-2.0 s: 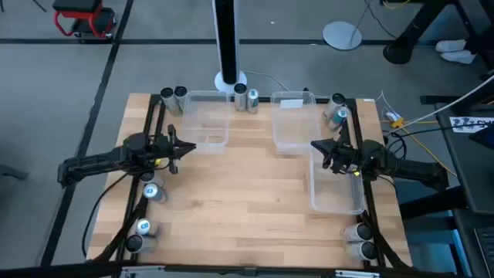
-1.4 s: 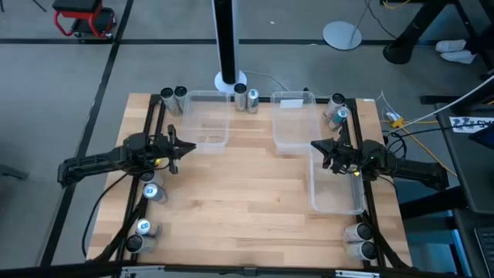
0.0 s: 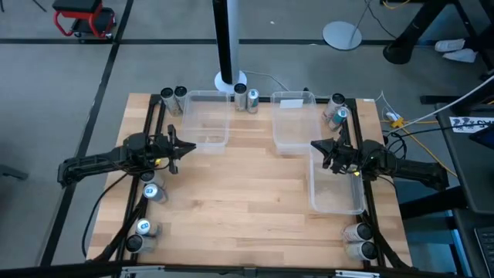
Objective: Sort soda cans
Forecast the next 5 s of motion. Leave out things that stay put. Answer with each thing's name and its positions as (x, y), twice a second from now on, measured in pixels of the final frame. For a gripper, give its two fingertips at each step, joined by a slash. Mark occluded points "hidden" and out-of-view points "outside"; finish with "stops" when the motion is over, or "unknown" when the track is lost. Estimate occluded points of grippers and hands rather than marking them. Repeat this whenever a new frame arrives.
robot's left gripper: (196, 146)/(196, 147) (196, 146)/(196, 147) (196, 146)/(196, 147) (196, 146)/(196, 147) (195, 143)/(195, 145) (188, 129)/(189, 131) (178, 116)/(179, 117) (174, 114)/(175, 115) (173, 113)/(174, 114) stops
robot's right gripper: (311, 143)/(311, 143) (311, 143)/(311, 143) (311, 142)/(311, 142) (311, 142)/(311, 142) (311, 142)/(311, 142) (326, 123)/(326, 123) (339, 93)/(339, 93) (348, 81)/(348, 80) (349, 92)/(350, 85) (347, 112)/(346, 95) (347, 118)/(351, 101)

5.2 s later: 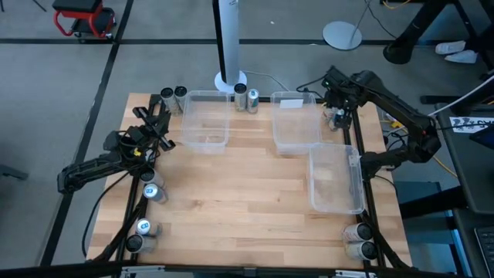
teal soda can: (338, 118) (338, 118) (338, 118) (338, 118) (338, 118) (338, 118) (338, 118) (337, 113) (335, 107) (329, 101) (312, 96)
robot's right gripper: (342, 118)/(347, 102) (342, 117)/(347, 102) (343, 124)/(349, 110) (342, 122)/(349, 108) (338, 125)/(344, 112) (334, 131)/(339, 118) (336, 129)/(339, 119) (341, 120)/(344, 110) (342, 109)/(345, 99) (342, 105)/(346, 94) (316, 95)/(318, 83)

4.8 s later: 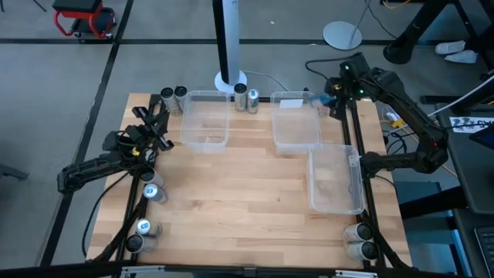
teal soda can: (322, 100) (297, 90) (297, 97) (297, 104) (297, 111) stops
robot's right gripper: (324, 103)/(327, 92) (301, 94)/(302, 81) (302, 101)/(298, 89) (304, 110)/(299, 101) (299, 114)/(294, 105) (297, 116)/(293, 107) (302, 116)/(296, 103) (304, 106)/(297, 92) (276, 91)/(271, 75) (258, 93)/(256, 77) (252, 101)/(250, 85)

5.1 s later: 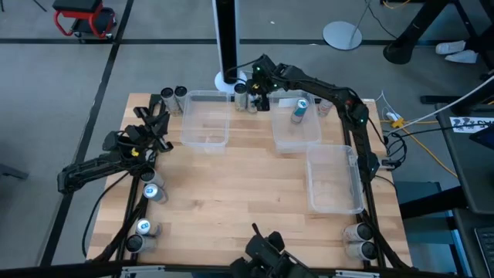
silver soda can: (252, 101) (252, 101) (253, 101) (253, 101) (253, 94) (257, 84) (276, 82) (286, 93) (283, 102) (283, 107) (283, 110)
robot's right gripper: (252, 101)/(250, 86) (252, 106)/(251, 91) (251, 105)/(249, 91) (251, 103)/(249, 92) (250, 97)/(248, 86) (255, 87)/(252, 75) (272, 85)/(269, 71) (288, 95)/(283, 82) (284, 106)/(279, 95) (279, 112)/(274, 102) (277, 116)/(273, 106)

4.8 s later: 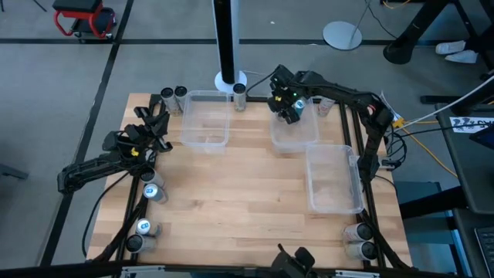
robot's left gripper: (168, 113)/(169, 114) (168, 113)/(169, 114) (168, 113)/(169, 114) (169, 113)/(170, 114) (170, 113)/(170, 115) (169, 109)/(175, 116) (179, 110)/(185, 122) (201, 121)/(205, 133) (212, 136)/(215, 147) (174, 163)/(178, 172) (193, 190)/(191, 201)
robot's right gripper: (278, 115)/(274, 104) (278, 116)/(273, 106) (282, 116)/(276, 102) (286, 108)/(280, 93) (290, 103)/(286, 85) (268, 119)/(261, 102) (268, 124)/(264, 109) (269, 126)/(264, 112) (265, 136)/(261, 123) (261, 139)/(259, 125) (257, 154)/(254, 143)

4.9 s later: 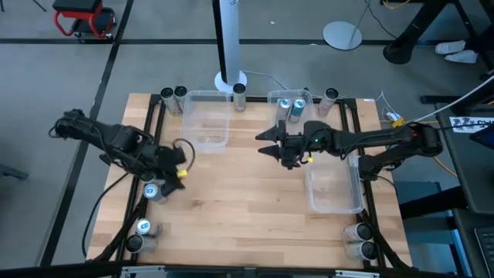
robot's left gripper: (185, 182)/(187, 191) (181, 215)/(182, 225) (160, 207)/(165, 217) (159, 204)/(165, 214) (166, 207)/(171, 217) (166, 204)/(172, 217) (156, 205)/(167, 218) (140, 190)/(157, 199) (143, 187)/(160, 194) (149, 189)/(164, 197) (153, 191)/(163, 198)
robot's right gripper: (258, 151)/(255, 139) (255, 159)/(251, 150) stops

